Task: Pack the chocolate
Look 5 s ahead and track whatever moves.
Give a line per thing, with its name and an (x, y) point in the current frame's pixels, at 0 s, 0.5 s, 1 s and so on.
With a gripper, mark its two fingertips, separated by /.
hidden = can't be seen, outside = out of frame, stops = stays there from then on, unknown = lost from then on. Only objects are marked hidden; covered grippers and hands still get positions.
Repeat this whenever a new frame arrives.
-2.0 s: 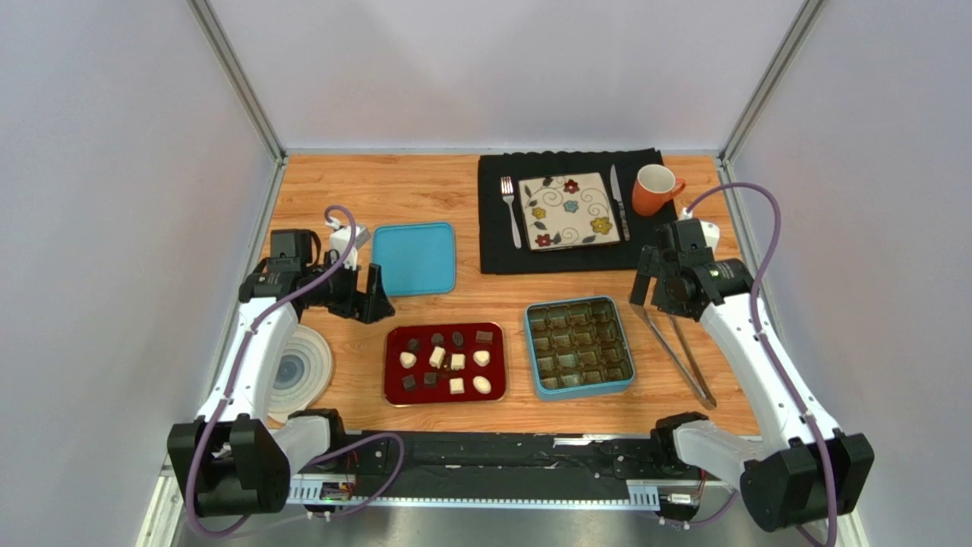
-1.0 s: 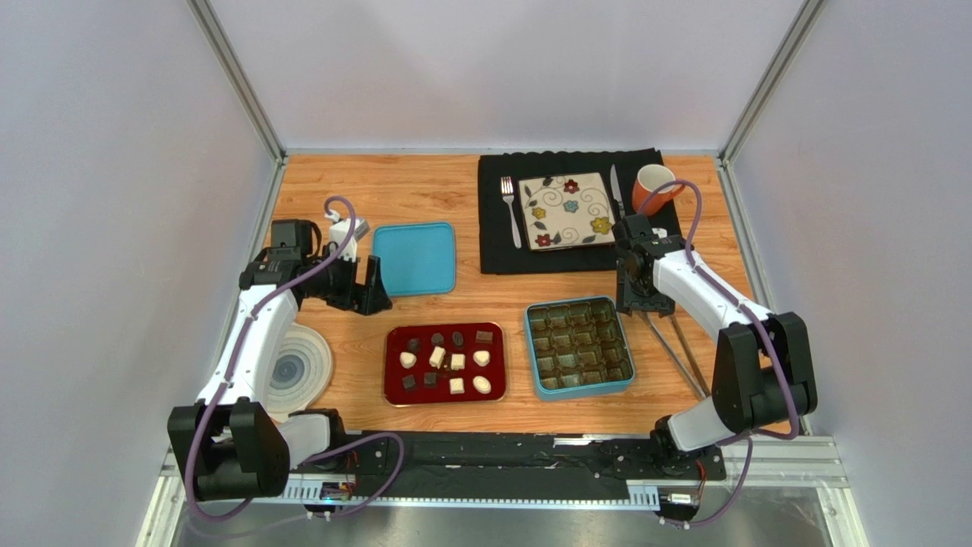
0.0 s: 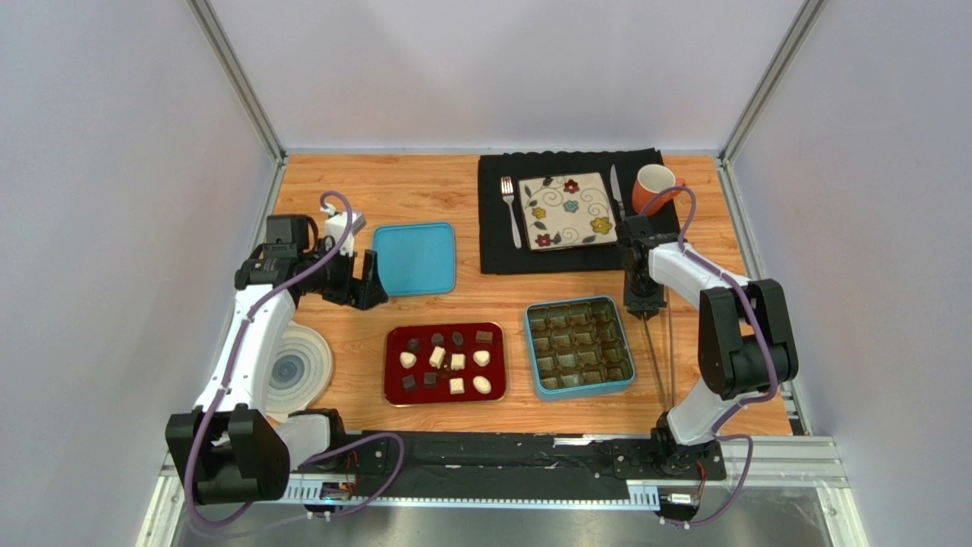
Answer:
metal tongs: (661, 354) (656, 334) (636, 295) (533, 309) (484, 348) (471, 339) (468, 340) (463, 340) (466, 340) (477, 330) (477, 328)
robot's left gripper: (356, 288)/(386, 297) (359, 288)/(388, 298) (377, 276)/(402, 291) (404, 268)/(410, 295) (409, 268)/(409, 292) (416, 285)/(415, 298) (417, 288)/(416, 300) (418, 295)/(418, 295) stops
robot's right gripper: (642, 316)/(646, 317) (652, 295)/(652, 295) (643, 234)/(643, 234) (498, 289)/(498, 289) (453, 326)/(453, 326) (438, 321)/(438, 321) (429, 321)/(429, 321) (430, 324)/(430, 324) (433, 322)/(433, 322) (437, 313)/(437, 313) (438, 291)/(438, 291)

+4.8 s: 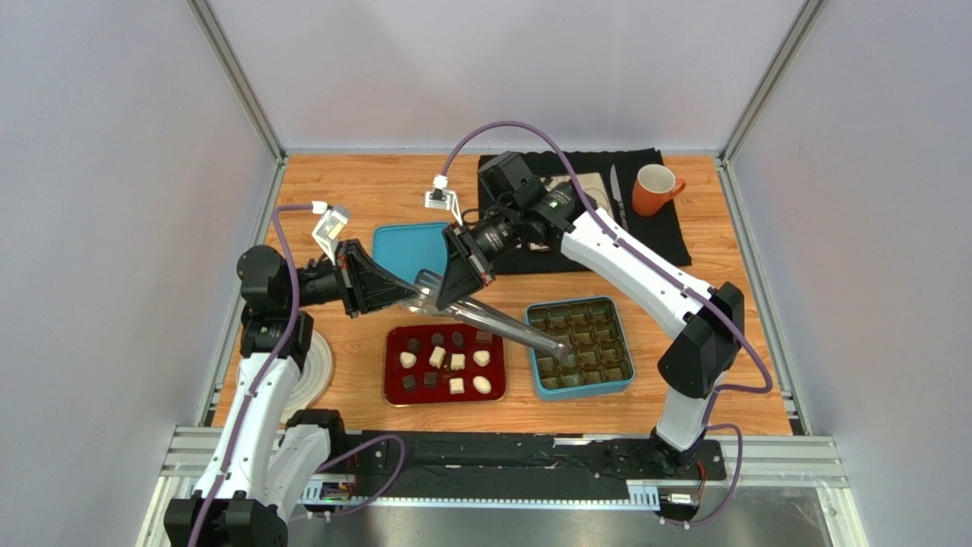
metal tongs: (484, 318) (467, 342) (447, 363) (403, 310) (377, 251) (361, 222) (356, 214) (356, 214) (357, 211) (364, 210) (370, 254)
robot's left gripper: (420, 292)/(420, 292) (420, 308)/(420, 308) (422, 317)/(422, 317) (399, 252)/(399, 252) (373, 207)/(373, 207) (333, 165)/(333, 165) (321, 164)/(321, 164) (320, 169)/(320, 169) (326, 173)/(326, 173) (330, 173)/(330, 173) (326, 163)/(326, 163)
robot's right gripper: (438, 303)/(438, 303) (431, 277)/(431, 277) (429, 270)/(429, 270) (452, 252)/(452, 252) (407, 341)/(413, 328) (352, 335)/(360, 334) (351, 280)/(352, 294) (366, 230)/(362, 246) (370, 220)/(366, 235) (381, 196)/(377, 211) (381, 199)/(379, 212)

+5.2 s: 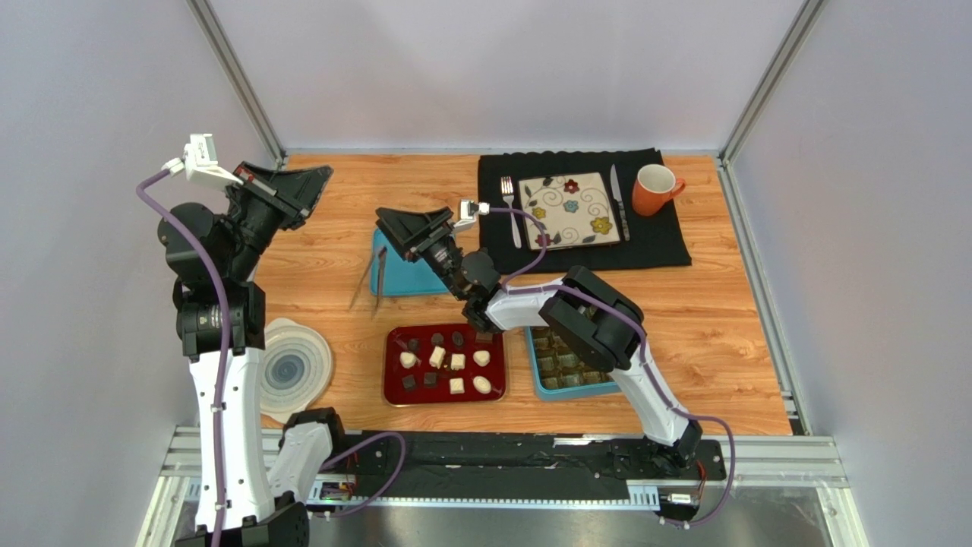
metal tongs: (371, 280) (380, 355) (381, 366) (383, 366) (386, 365) (387, 363) (387, 362) (387, 362) (391, 356) (403, 334) (404, 257)
robot's left gripper: (326, 164)/(326, 164) (355, 228)/(355, 228) (367, 329)/(368, 332) (369, 333)/(368, 339) (364, 326)/(355, 359) (373, 319)/(361, 355) (364, 318)/(352, 349) (363, 339)/(353, 365) (362, 329)/(359, 338) (356, 333)/(356, 333) (382, 279)/(382, 279)
robot's right gripper: (380, 207)/(380, 218) (400, 224)/(404, 228) (433, 253)/(446, 250) (444, 286)/(457, 283) (443, 291)/(455, 287) (442, 299)/(451, 296) (441, 302)/(449, 299) (441, 302)/(449, 300) (443, 301)/(447, 299) (443, 302)/(448, 300) (471, 270)/(490, 249)

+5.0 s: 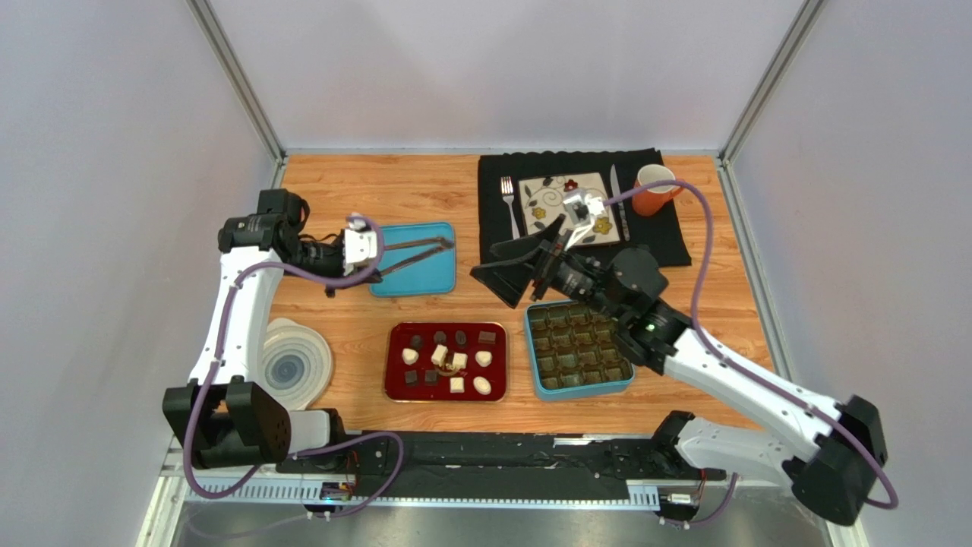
metal tongs: (404, 257) (413, 258) (427, 287) (432, 290) (433, 288) (432, 285) (447, 273) (464, 271) (469, 266) (460, 261) (459, 255)
robot's left gripper: (382, 279)/(382, 279) (416, 286)/(416, 286) (431, 319)/(431, 319) (433, 314)/(433, 314) (434, 317)/(434, 317) (434, 315)/(434, 315) (437, 303)/(431, 318) (414, 257)/(409, 278) (414, 296)/(412, 319) (413, 295)/(414, 324) (414, 310)/(414, 310)
robot's right gripper: (471, 270)/(490, 249) (471, 310)/(493, 282) (443, 311)/(455, 280) (430, 305)/(435, 274) (425, 290)/(430, 270) (426, 281)/(427, 275) (433, 276)/(435, 272) (455, 270)/(457, 266) (461, 271)/(462, 268) (450, 263)/(451, 260) (446, 258)/(447, 255)

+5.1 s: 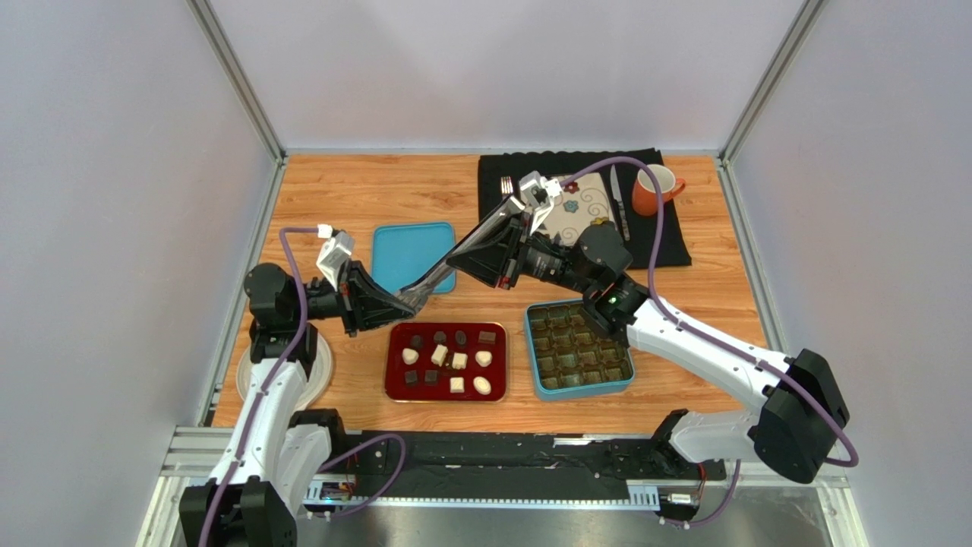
metal tongs: (459, 254) (455, 244) (458, 247) (457, 251) (458, 251) (463, 254) (484, 261) (498, 271) (479, 280) (470, 282) (439, 287)
robot's left gripper: (414, 310)/(414, 310) (413, 301)/(413, 301) (417, 309)/(417, 309) (417, 312)/(417, 312) (418, 310)/(418, 310) (419, 296)/(416, 320) (409, 279)/(408, 298) (385, 255)/(413, 269) (340, 314)/(374, 325) (352, 323)/(380, 334) (351, 331)/(378, 340)
robot's right gripper: (446, 258)/(448, 255) (457, 287)/(468, 259) (447, 282)/(463, 254) (439, 262)/(452, 235) (443, 251)/(445, 247) (444, 255)/(445, 251) (469, 264)/(471, 259) (493, 277)/(495, 272) (466, 276)/(469, 272) (451, 275)/(456, 272) (440, 266)/(447, 264)

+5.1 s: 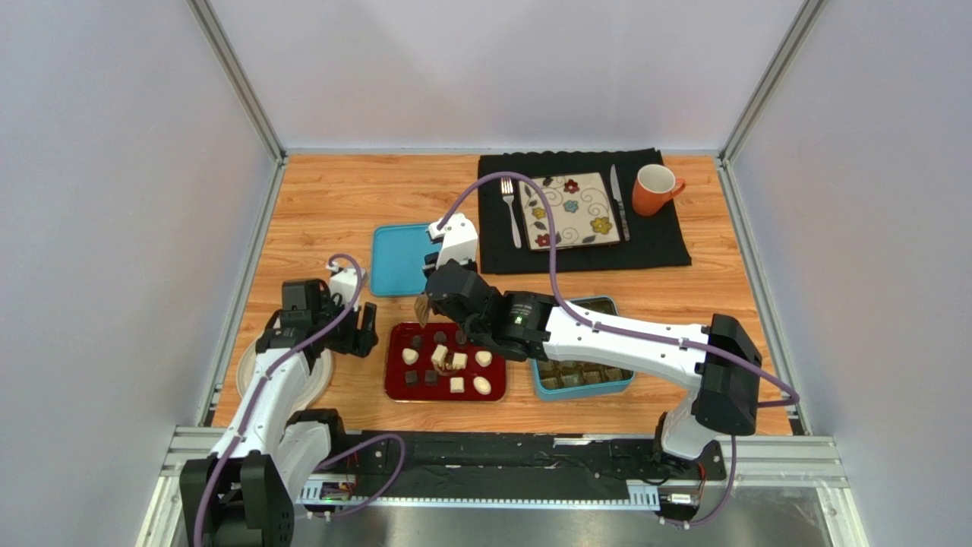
metal tongs: (430, 289) (427, 298) (422, 304) (419, 304) (416, 297) (411, 289) (411, 298) (414, 298) (415, 298) (417, 297) (425, 293)
robot's left gripper: (349, 331)/(376, 339) (351, 335)/(377, 340) (352, 335)/(378, 340) (353, 336)/(378, 341) (353, 334)/(379, 339) (353, 333)/(379, 338) (351, 323)/(376, 329) (340, 312)/(365, 312) (344, 316)/(368, 317) stops
robot's right gripper: (433, 275)/(440, 273) (428, 292)/(434, 290) (418, 300)/(428, 294) (415, 302)/(430, 294) (411, 304)/(432, 292) (414, 303)/(426, 296) (412, 292)/(421, 287) (427, 279)/(432, 276) (418, 293)/(425, 288) (425, 294)/(425, 294) (434, 272)/(434, 272)

